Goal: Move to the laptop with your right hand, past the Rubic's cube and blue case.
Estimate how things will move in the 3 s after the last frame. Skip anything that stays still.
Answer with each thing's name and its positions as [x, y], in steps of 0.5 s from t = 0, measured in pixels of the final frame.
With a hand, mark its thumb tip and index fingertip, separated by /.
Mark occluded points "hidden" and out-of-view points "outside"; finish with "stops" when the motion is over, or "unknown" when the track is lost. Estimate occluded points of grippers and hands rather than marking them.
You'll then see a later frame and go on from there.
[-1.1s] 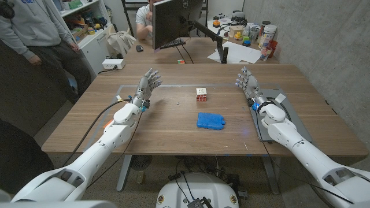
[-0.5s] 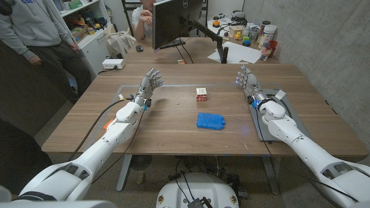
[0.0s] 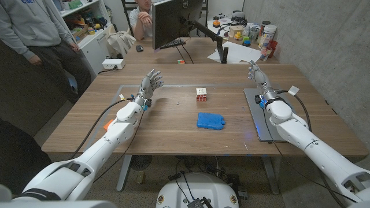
left robot hand: [154, 69]/[160, 72] [154, 70]/[161, 72] [156, 70]/[162, 72] [157, 69]/[164, 71] [160, 68]/[166, 70] [162, 67]/[169, 70] [163, 67]/[170, 69]
right robot hand: [251, 62]/[250, 62] [252, 62]/[255, 58] [249, 66]/[257, 58] [249, 75]/[258, 64] [253, 86]/[261, 76] [257, 95]/[265, 84] [257, 100]/[265, 89]

